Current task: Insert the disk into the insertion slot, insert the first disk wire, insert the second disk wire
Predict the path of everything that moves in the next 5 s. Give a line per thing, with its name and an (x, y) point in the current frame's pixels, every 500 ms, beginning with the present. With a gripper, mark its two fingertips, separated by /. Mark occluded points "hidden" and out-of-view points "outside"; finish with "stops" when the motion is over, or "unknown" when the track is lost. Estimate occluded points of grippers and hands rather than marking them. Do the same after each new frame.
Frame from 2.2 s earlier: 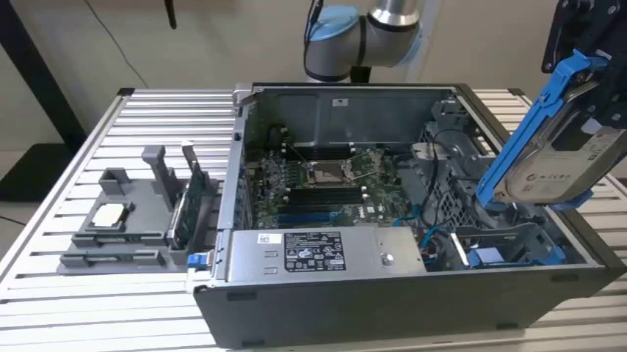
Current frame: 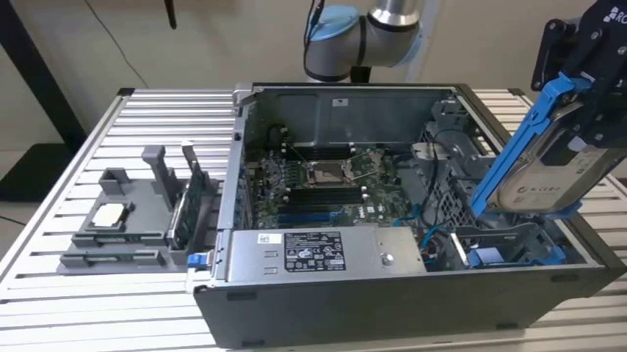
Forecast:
hard disk in blue caddy: (562, 152) (560, 155) (557, 158) (554, 160) (552, 162) (550, 165) (547, 168) (545, 171) stops
gripper: (536, 145)/(551, 161) (534, 148)/(549, 164) (533, 151)/(547, 167) (531, 153)/(545, 169) (529, 155)/(543, 171) (528, 158)/(541, 174) (526, 161)/(539, 177) (524, 164)/(537, 180) (522, 166)/(536, 182) stops

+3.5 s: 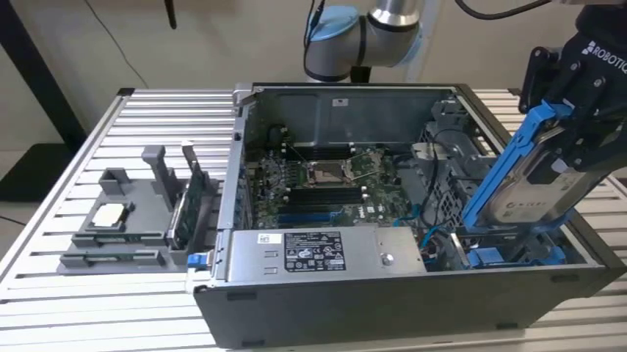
hard disk in blue caddy: (545, 171) (544, 173) (542, 174) (542, 175) (542, 175) (539, 179) (537, 183) (534, 187) (532, 192) (529, 196) (528, 198)
gripper: (524, 164)/(537, 180) (522, 166)/(536, 182) (521, 167)/(534, 183) (521, 168)/(534, 184) (521, 168)/(534, 184) (520, 169)/(533, 185) (518, 174)/(530, 190) (516, 180)/(528, 196) (515, 183)/(527, 199) stops

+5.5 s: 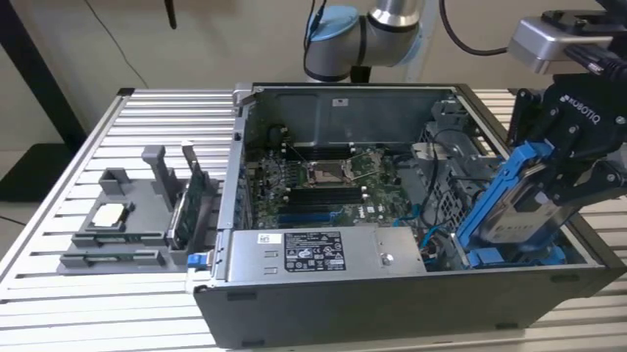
hard disk in blue caddy: (526, 200) (523, 206) (520, 211) (519, 213) (519, 214) (518, 214) (508, 230) (498, 247) (494, 253) stops
gripper: (512, 191)/(524, 207) (508, 197)/(519, 213) (504, 202)/(514, 218) (502, 204)/(513, 220) (502, 204)/(513, 220) (502, 205)/(512, 221) (499, 203)/(514, 224) (500, 198)/(517, 225) (503, 193)/(521, 219) (505, 187)/(523, 213) (502, 185)/(520, 211)

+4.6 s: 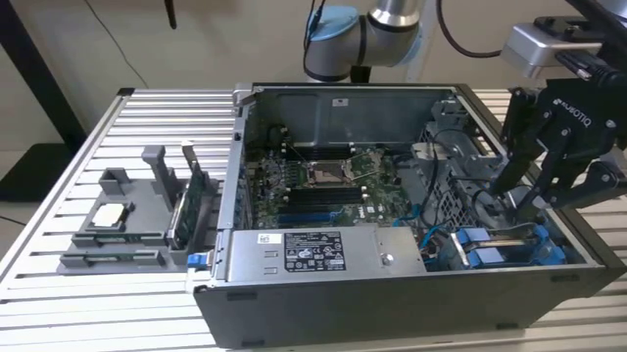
gripper: (504, 187)/(523, 213) (502, 185)/(520, 211) (497, 178)/(514, 203) (492, 171)/(509, 195) (494, 168)/(510, 191) (495, 171)/(511, 194) (492, 173)/(509, 196) stops

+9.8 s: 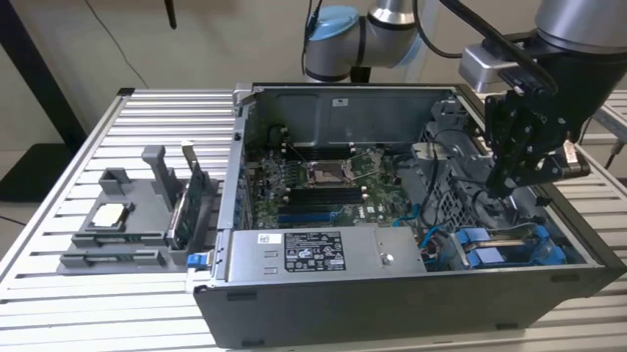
black disk wire: (480, 183) (480, 185) (480, 186) (480, 188) (480, 189) (480, 191) (479, 192) (480, 193) (481, 193) stops
gripper: (495, 187)/(499, 192) (495, 188)/(500, 194) (496, 191)/(500, 197) (496, 195)/(501, 201) (496, 198)/(501, 204) (496, 200)/(501, 206) (497, 203)/(501, 208) (498, 204)/(502, 210) (500, 205)/(505, 211) (502, 208)/(507, 214) (504, 211)/(508, 217)

